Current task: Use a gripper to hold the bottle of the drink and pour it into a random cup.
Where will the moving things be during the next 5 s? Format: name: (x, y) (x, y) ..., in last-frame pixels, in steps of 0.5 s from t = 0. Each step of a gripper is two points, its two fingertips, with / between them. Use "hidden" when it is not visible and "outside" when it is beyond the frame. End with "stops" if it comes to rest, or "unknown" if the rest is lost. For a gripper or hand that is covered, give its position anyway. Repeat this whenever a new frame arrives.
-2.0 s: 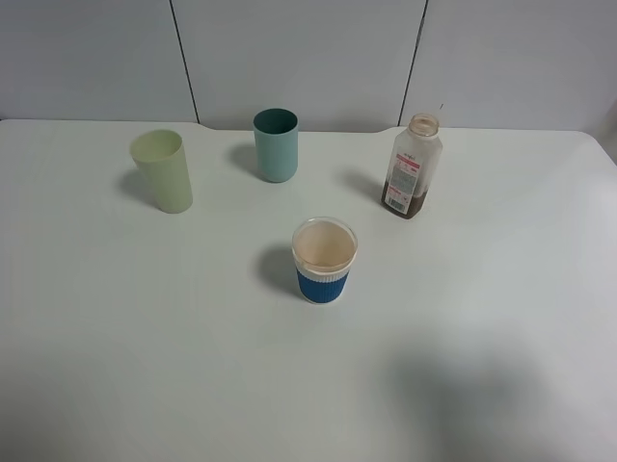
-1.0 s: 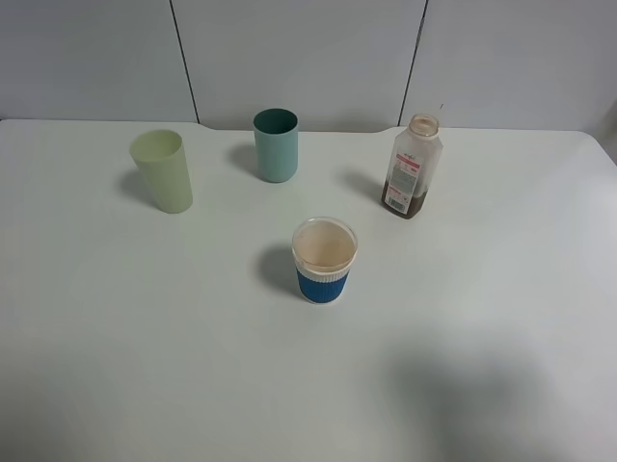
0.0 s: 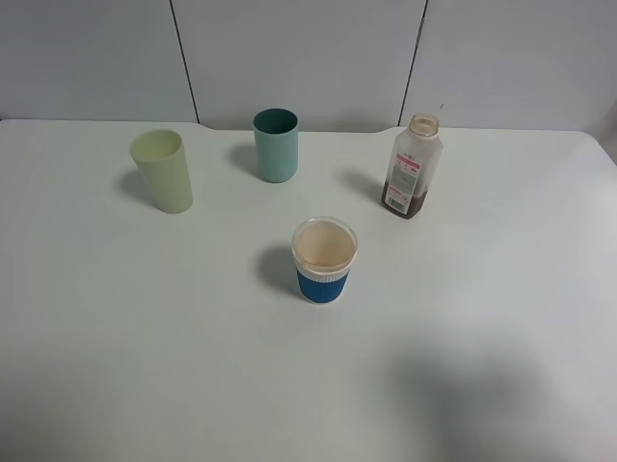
black robot gripper: outside outside outside outside outside (577, 159)/(578, 149) (505, 175)/(507, 167) (464, 199)/(467, 192) (446, 203)/(449, 197) (422, 202)/(428, 196) (395, 196)/(429, 173)

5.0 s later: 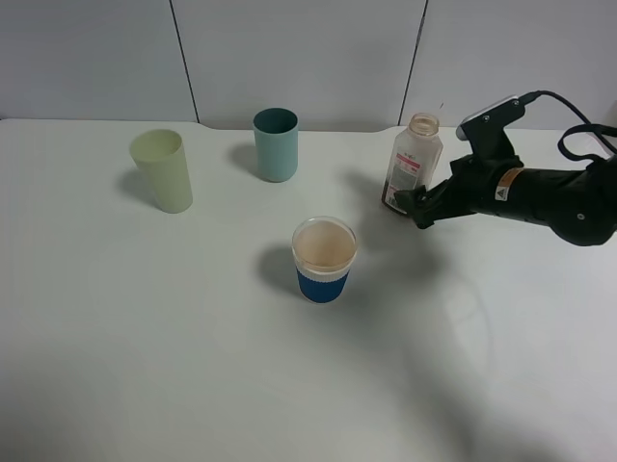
clear plastic drink bottle: (412, 167) (412, 167) (412, 167) (412, 166) (413, 163) (414, 149) (418, 127) (402, 131) (386, 135) (372, 133) (373, 141)
black robot gripper: (395, 196)/(429, 173) (383, 194)/(423, 162) (384, 182)/(425, 151) (394, 176)/(424, 153) (402, 170)/(424, 153) (403, 157)/(426, 141) (406, 138)/(430, 122) (390, 142)/(415, 125) (374, 145)/(399, 127) (362, 150)/(385, 124) (368, 161)/(382, 124)

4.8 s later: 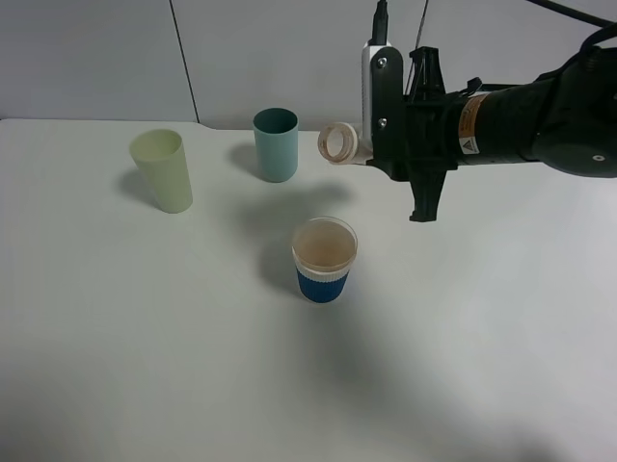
clear plastic drink bottle: (372, 140) (374, 144) (374, 148) (374, 152) (373, 159) (376, 166) (377, 170) (372, 157) (368, 152) (364, 158) (361, 163)
black robot gripper: (365, 161)/(383, 123) (372, 162)/(382, 125) (376, 166)/(378, 129) (380, 170)/(374, 132) (381, 175)/(371, 139) (386, 181)/(371, 145) (387, 185)/(371, 149) (383, 173)/(367, 136) (379, 168)/(361, 131) (376, 172)/(357, 137) (373, 176)/(352, 142)

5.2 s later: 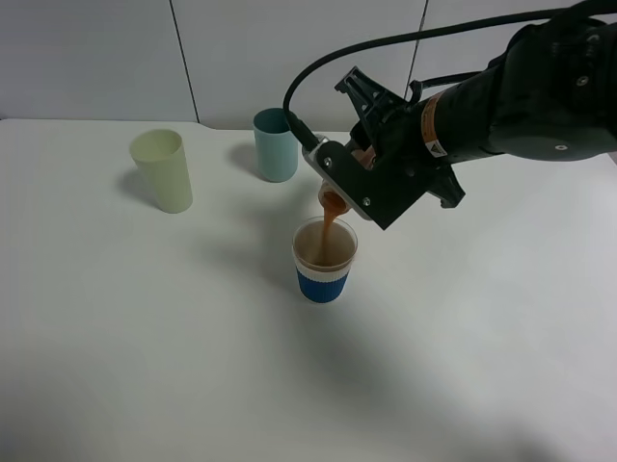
clear plastic drink bottle: (360, 165) (361, 165) (362, 166) (355, 157) (356, 161) (356, 161) (348, 136) (339, 130) (334, 129) (334, 128) (326, 123)
black robot gripper: (372, 177)/(350, 144) (374, 177)/(349, 145) (375, 177)/(349, 145) (370, 169)/(343, 139) (372, 171)/(341, 144) (373, 170)/(339, 145) (367, 145)/(331, 119) (360, 138)/(321, 113) (357, 135)/(315, 113) (358, 132)/(313, 112) (351, 127)/(305, 109)

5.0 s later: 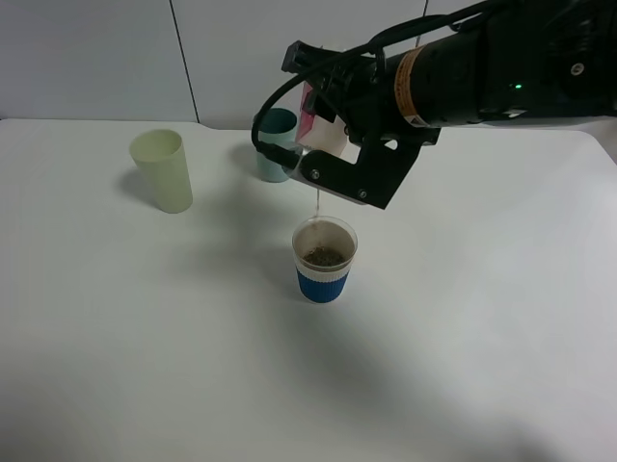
clear plastic drink bottle: (326, 123) (319, 126) (331, 133) (351, 93) (365, 80) (371, 108) (362, 152) (350, 156) (355, 150) (364, 154) (365, 157)
black robot gripper: (351, 127)/(305, 109) (345, 131)/(298, 112) (342, 147)/(319, 106) (347, 105)/(355, 81) (353, 90)/(379, 76) (359, 114)/(384, 101) (352, 157)/(374, 143) (341, 163)/(362, 147) (345, 156)/(367, 141) (352, 159)/(375, 145) (354, 163)/(377, 148)

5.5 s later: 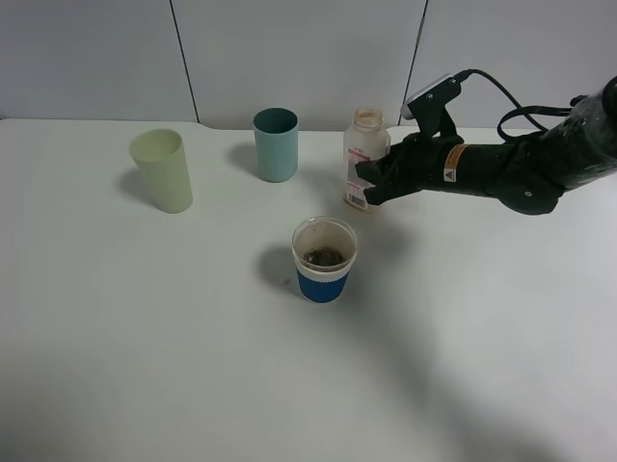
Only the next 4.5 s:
black robot gripper: (356, 167)/(378, 152) (342, 179)/(386, 147) (363, 118)/(409, 106) (439, 75)/(444, 67) (586, 25)/(590, 16) outside outside outside outside outside

